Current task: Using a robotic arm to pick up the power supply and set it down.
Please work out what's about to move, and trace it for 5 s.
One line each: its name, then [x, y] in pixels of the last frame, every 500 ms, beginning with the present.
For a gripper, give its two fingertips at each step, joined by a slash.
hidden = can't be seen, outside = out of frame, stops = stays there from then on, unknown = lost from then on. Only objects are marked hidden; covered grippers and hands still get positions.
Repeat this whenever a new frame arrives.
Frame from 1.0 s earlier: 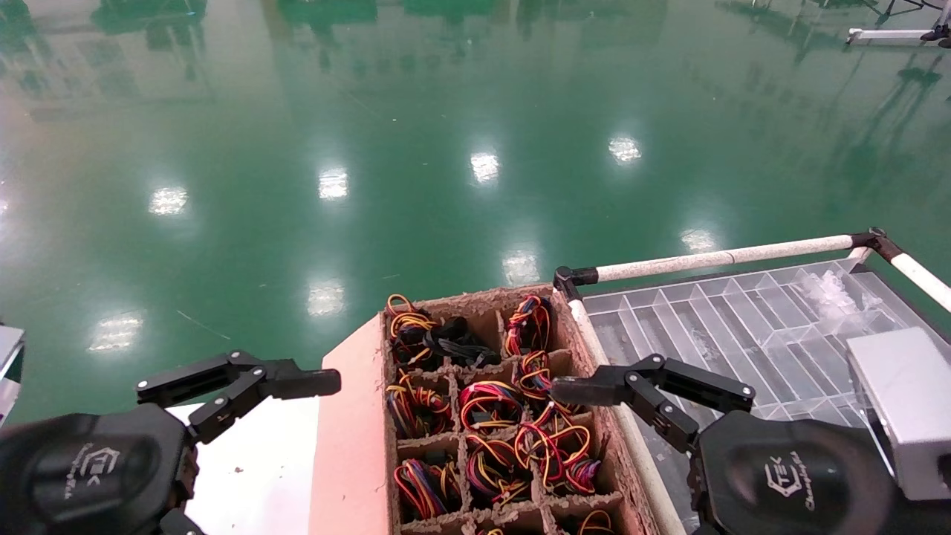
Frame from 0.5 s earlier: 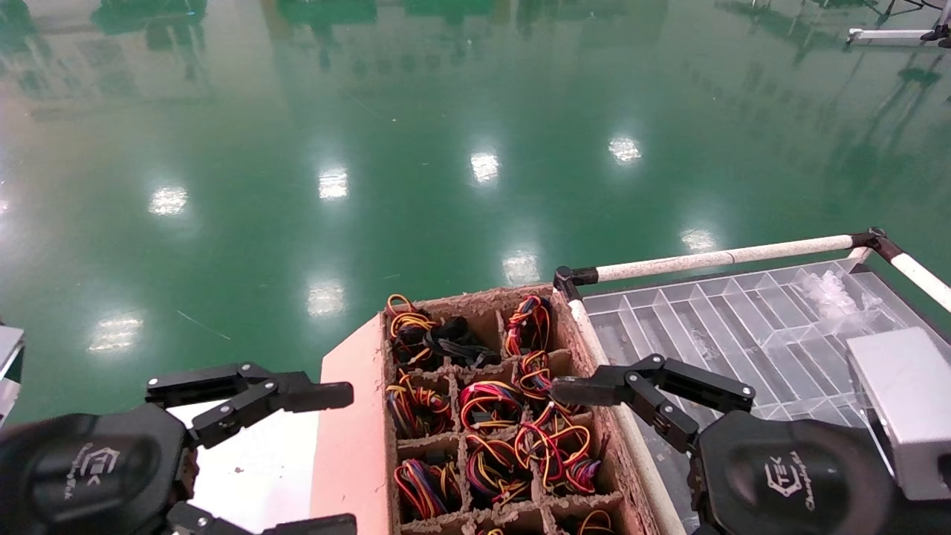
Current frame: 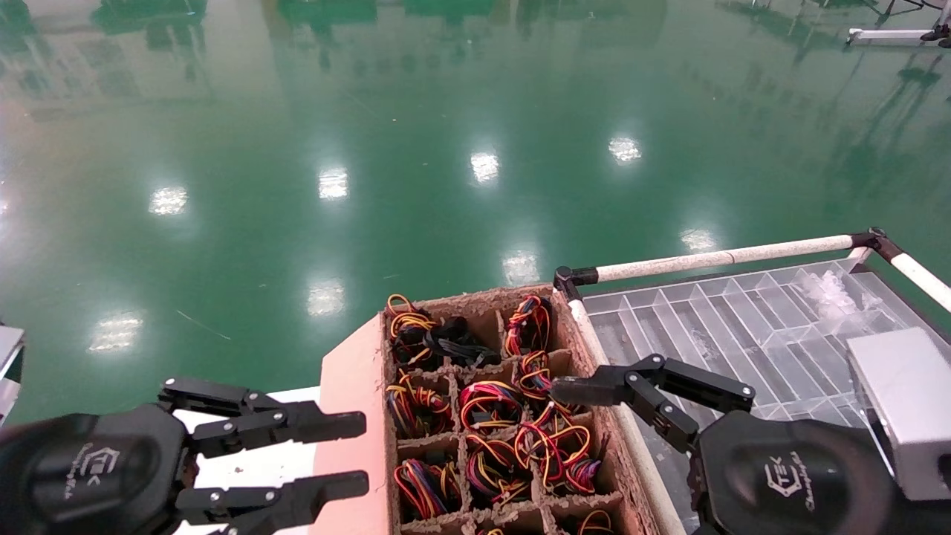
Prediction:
grey power supply with coloured cables: [563, 464] [563, 464] [563, 464] [563, 464] [563, 462] [559, 452] [558, 372] [559, 247] [604, 242] [625, 274] [612, 286]
robot's left gripper: [358, 490]/[358, 411] [364, 458]/[364, 436] [365, 451]/[365, 443] [365, 451]/[365, 443] [365, 451]/[365, 443] [365, 451]/[365, 443] [364, 457]/[364, 437] [359, 488]/[358, 412] [342, 528]/[344, 387] outside/[336, 379] outside/[335, 379]
robot's right gripper: outside/[561, 428] outside/[572, 439] [571, 511]/[583, 436] [568, 498]/[578, 441] [574, 490]/[580, 462] [578, 474]/[579, 466] [571, 372]/[573, 367] [599, 193]/[601, 188] [622, 155]/[624, 151] [626, 201]/[628, 197] [608, 221]/[610, 218]

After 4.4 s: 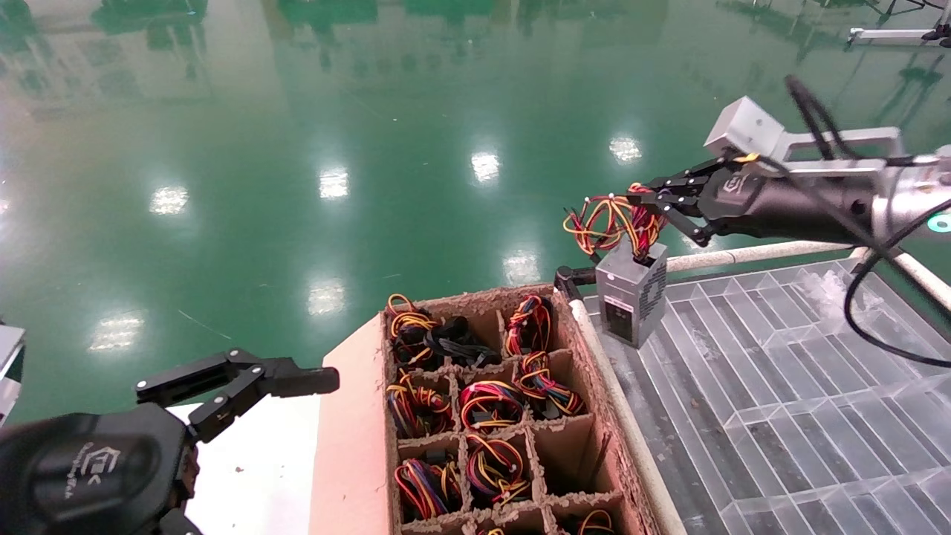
grey power supply with coloured cables: [627, 272] [615, 284] [602, 295] [603, 301] [613, 303] [622, 304] [623, 307] stops
robot's right gripper: [627, 194]/[629, 191] [613, 218]/[615, 215] [586, 232]/[587, 229] [589, 238]/[591, 235] [616, 246]/[618, 243] [622, 251]/[626, 246] [629, 254]/[643, 236] [638, 250]/[668, 218] [628, 244]/[667, 204] [610, 261]/[646, 212] [584, 333]/[610, 264]

